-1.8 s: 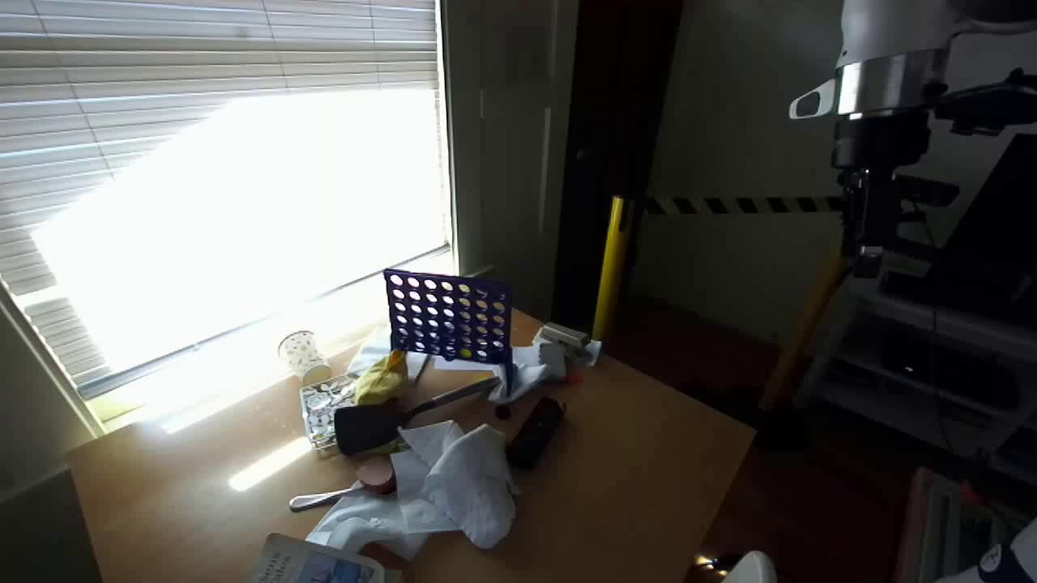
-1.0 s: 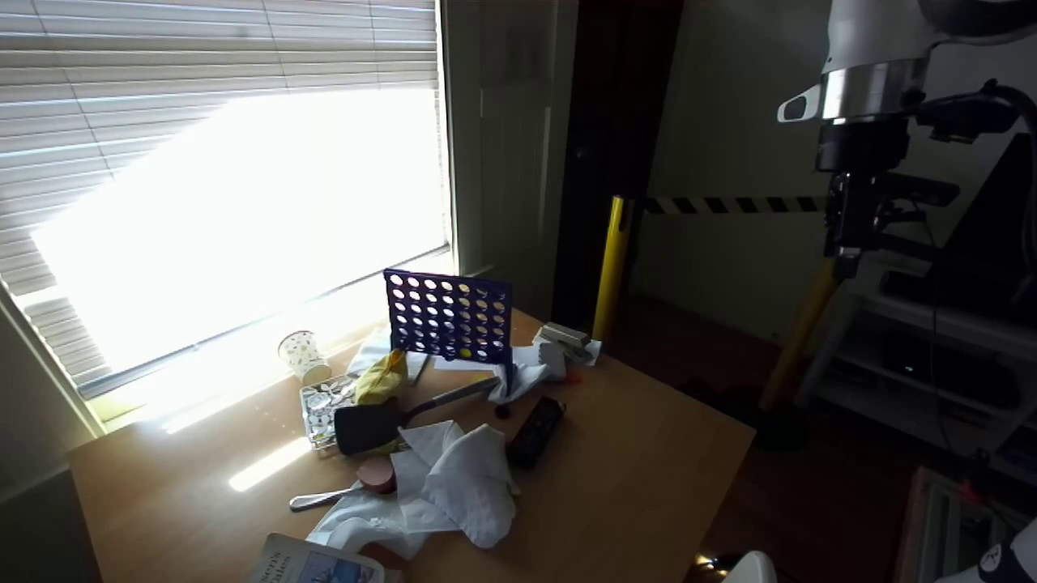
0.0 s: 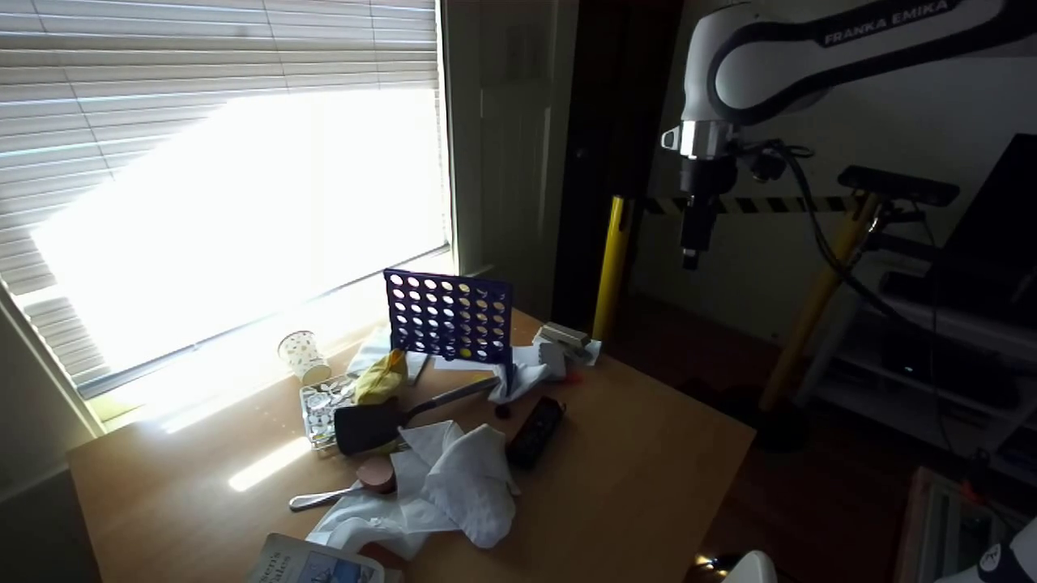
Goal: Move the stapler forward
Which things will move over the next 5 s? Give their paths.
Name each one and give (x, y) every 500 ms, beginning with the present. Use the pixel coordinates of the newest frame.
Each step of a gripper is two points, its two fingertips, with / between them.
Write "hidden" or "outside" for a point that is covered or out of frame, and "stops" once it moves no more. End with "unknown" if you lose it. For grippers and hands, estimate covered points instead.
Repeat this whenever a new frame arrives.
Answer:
gripper: (702, 249)/(691, 267) (677, 251)/(661, 268) (676, 250)/(660, 267) (651, 263)/(632, 281) (622, 284)/(599, 301) (599, 301)/(572, 315) (591, 312)/(565, 326) (591, 314)/(564, 328) (590, 322)/(564, 336) (580, 331)/(562, 340) (574, 335)/(563, 340)

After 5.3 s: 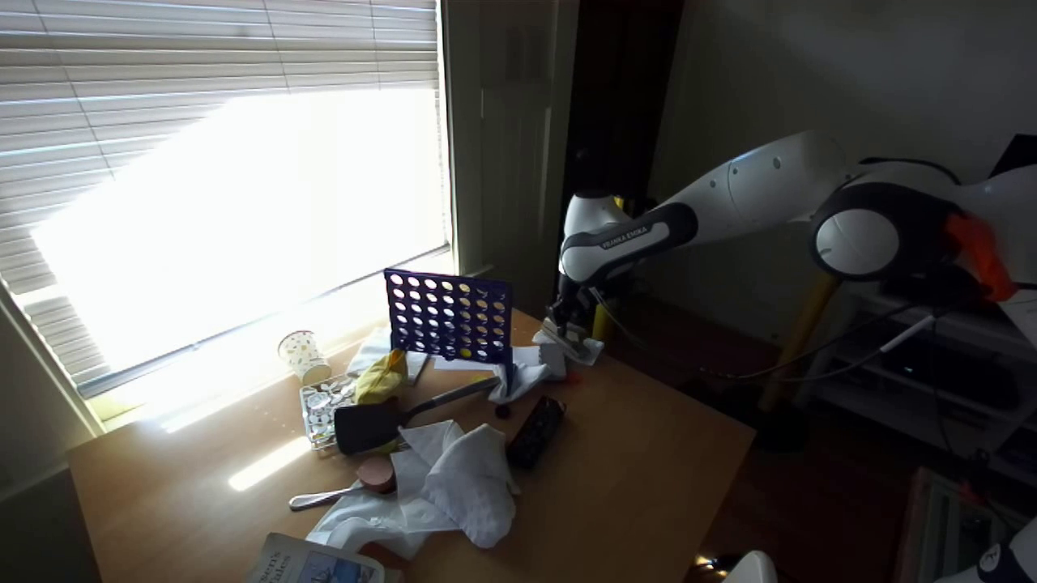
beige stapler: (562, 335) (562, 319) (564, 313) (585, 310) (592, 324) (597, 339) (609, 372) (635, 416) (642, 438) (647, 470) (655, 490)
gripper: (572, 330)/(562, 335) (570, 305)/(559, 309) (573, 304)/(565, 310) (592, 302)/(588, 309) (593, 306)/(595, 315) (600, 313)/(603, 322) (604, 366)/(612, 377) (631, 406)/(644, 418) (636, 416)/(650, 428) (641, 460)/(658, 471) (651, 479)/(669, 491)

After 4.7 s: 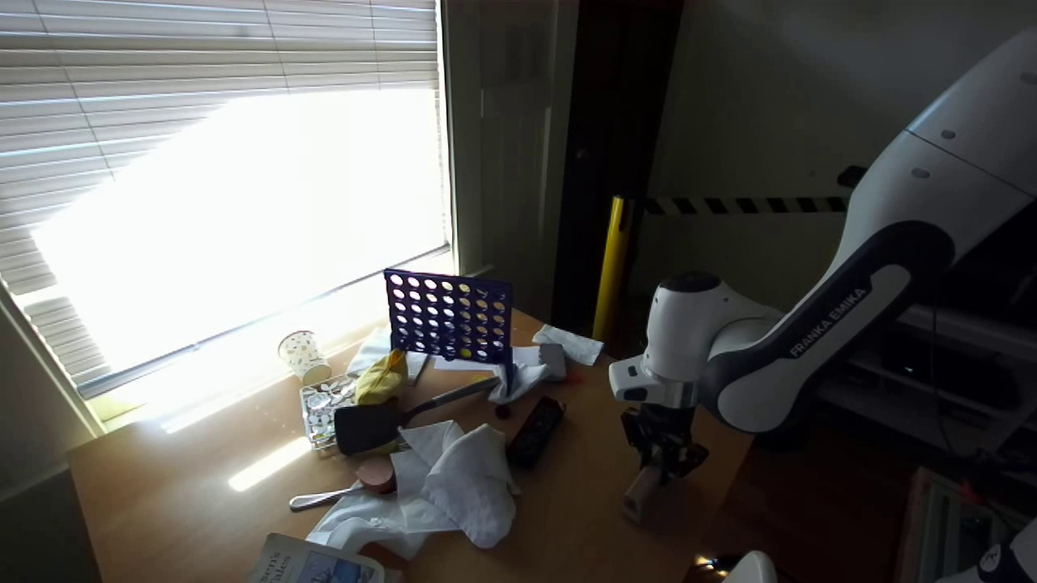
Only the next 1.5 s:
gripper: (645, 468)/(663, 479) (650, 480)/(669, 492) (641, 464)/(679, 489) (675, 397)/(721, 432)

